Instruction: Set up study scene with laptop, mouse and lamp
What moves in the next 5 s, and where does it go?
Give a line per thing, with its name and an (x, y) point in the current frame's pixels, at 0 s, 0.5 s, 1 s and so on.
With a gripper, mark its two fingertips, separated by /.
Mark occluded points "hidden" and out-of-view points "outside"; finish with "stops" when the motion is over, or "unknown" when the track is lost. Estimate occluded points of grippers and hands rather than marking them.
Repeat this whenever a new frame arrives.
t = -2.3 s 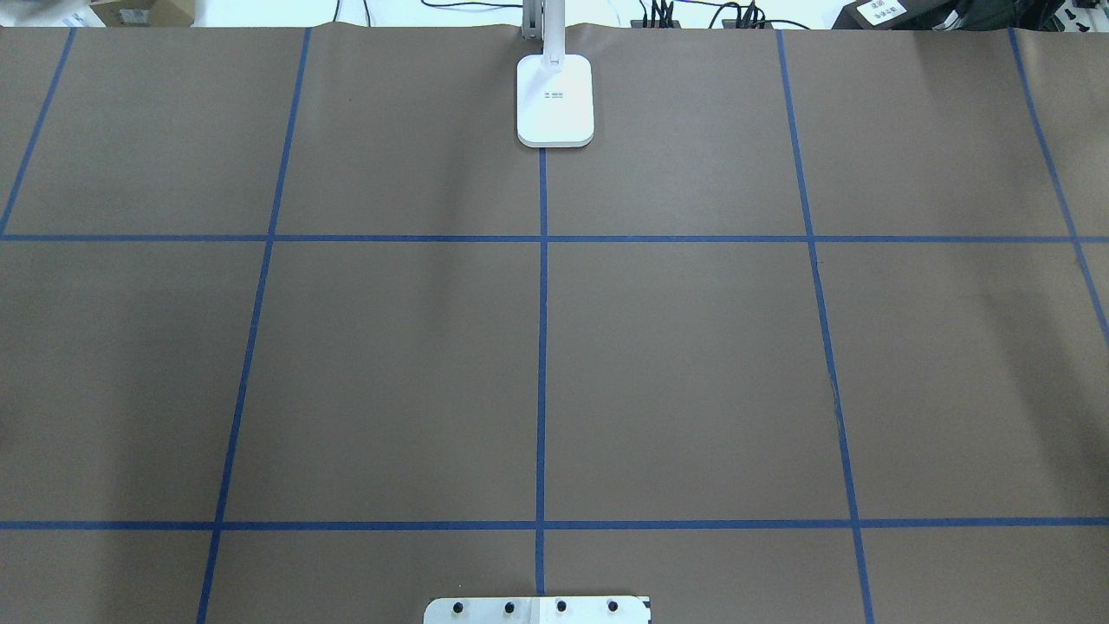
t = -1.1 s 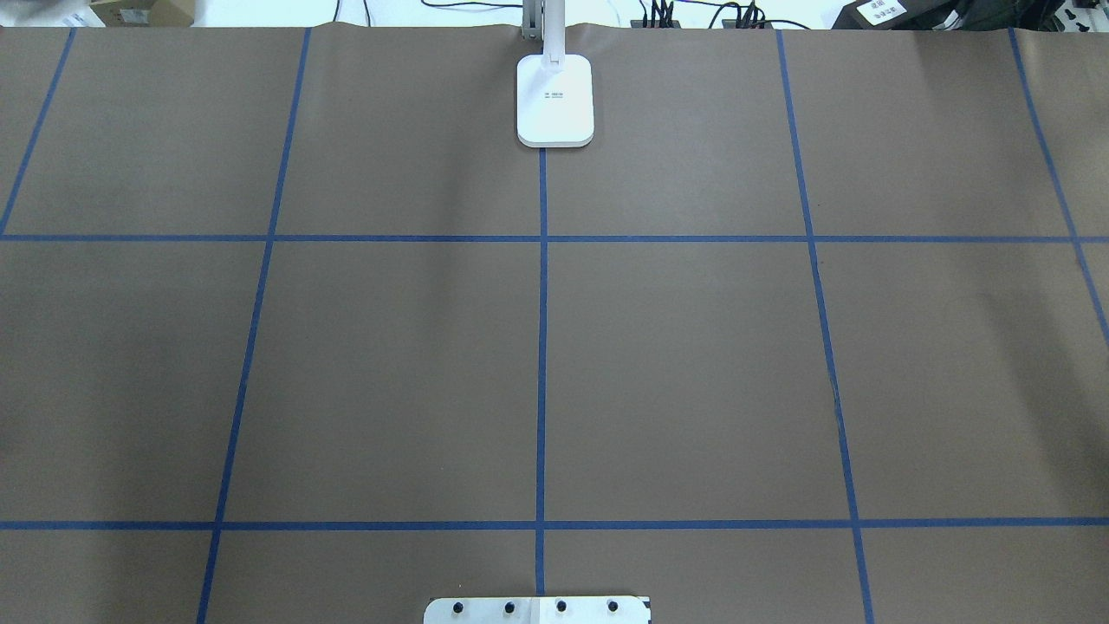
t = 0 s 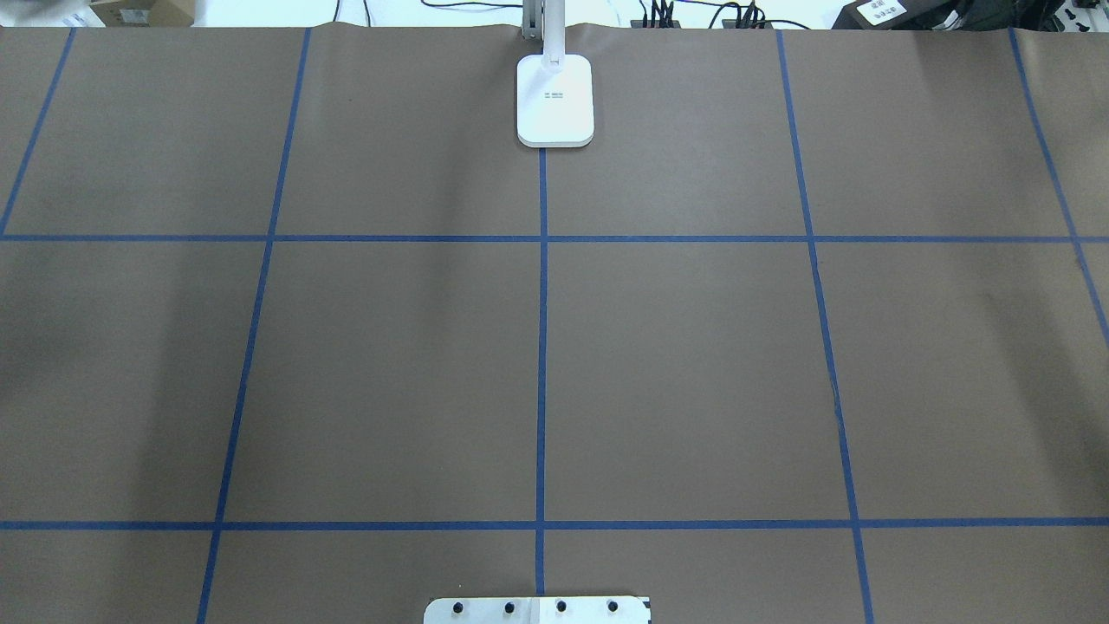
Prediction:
grey open laptop: hidden hidden hidden hidden (195, 242) (296, 237) (397, 231) (484, 225) (504, 216) stops
robot's left gripper: outside outside outside outside (114, 119)/(115, 116) (252, 122)/(253, 119) (383, 126)/(384, 123) (469, 107)/(469, 103) (498, 97)/(497, 94) (493, 107)/(493, 103) (490, 125)/(489, 87)

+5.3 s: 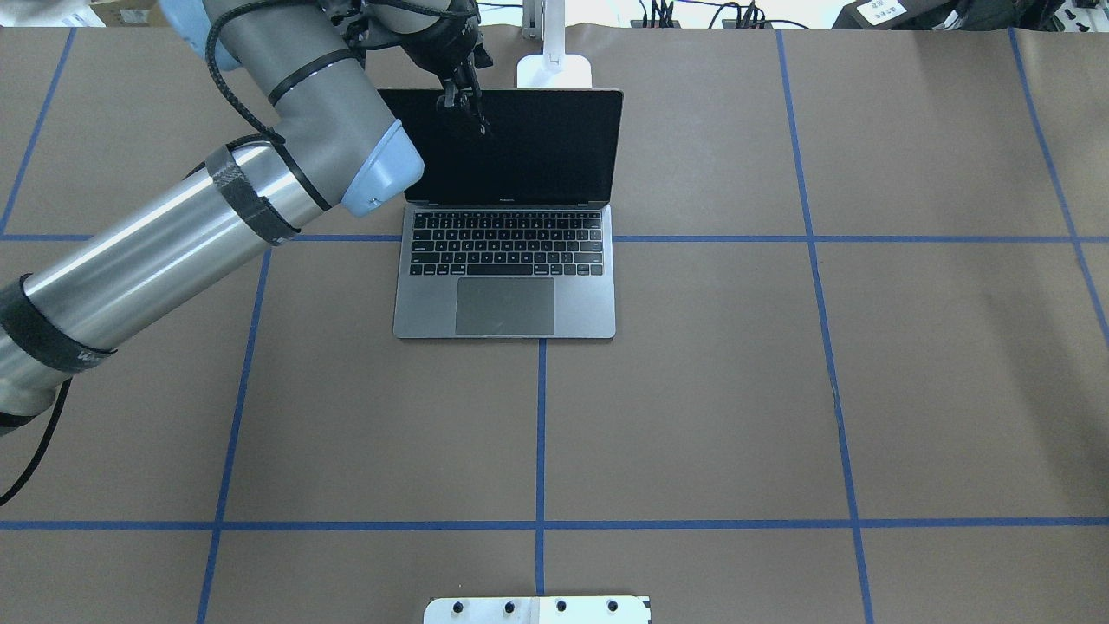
robot's left gripper: (487, 133)/(487, 68) (435, 165)/(443, 92) (330, 218)/(358, 142) (193, 255)/(244, 192) (30, 241)/(99, 197) outside outside outside outside outside outside

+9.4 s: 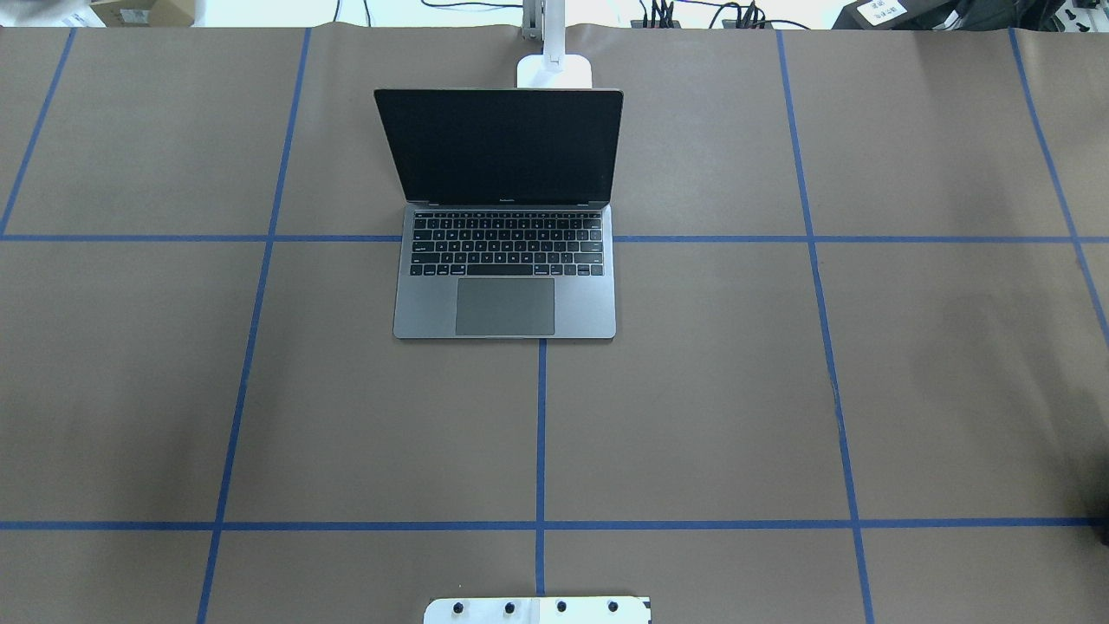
black mouse pad: (1106, 525) (1003, 399) (884, 324) (780, 330) (791, 328) (767, 318) (718, 316) (695, 319) (711, 310) (723, 300) (726, 295)
robot's right gripper: outside (1067, 334)/(1068, 334) (965, 290)/(965, 290) (832, 304)/(833, 304) (841, 282)/(842, 282) (809, 252)/(809, 252) (729, 257)/(729, 257) (704, 261)/(704, 261) (722, 251)/(723, 251) (733, 245)/(733, 245) (737, 238)/(740, 245)

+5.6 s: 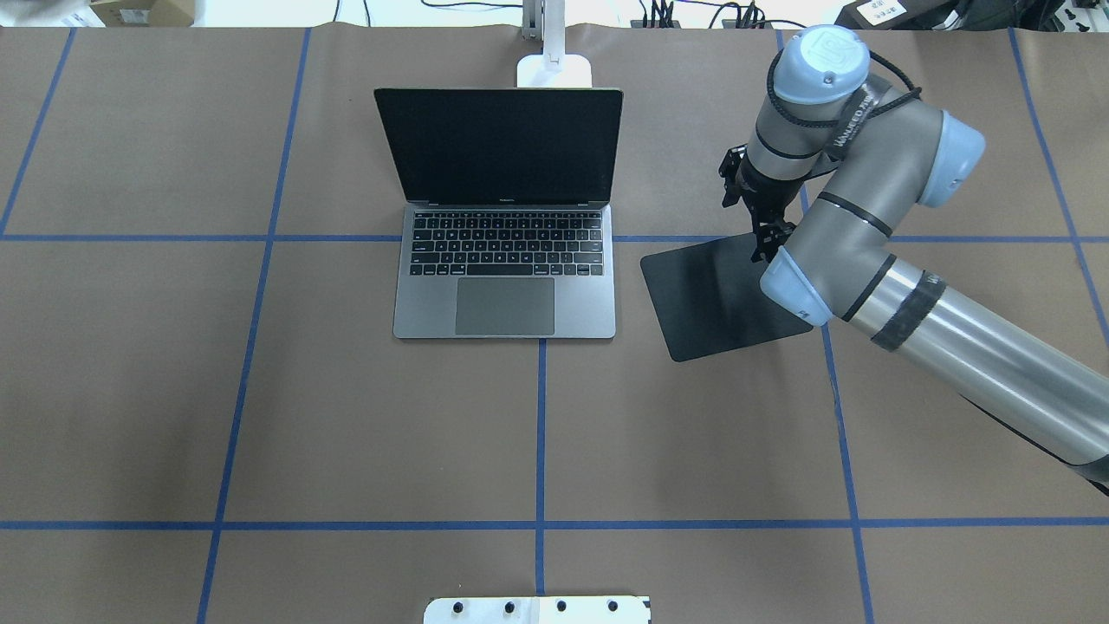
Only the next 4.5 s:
robot's right gripper: (736, 204)/(763, 252) (775, 202)/(827, 242) (869, 213)/(938, 230) (1021, 224)/(1095, 221) outside outside stops

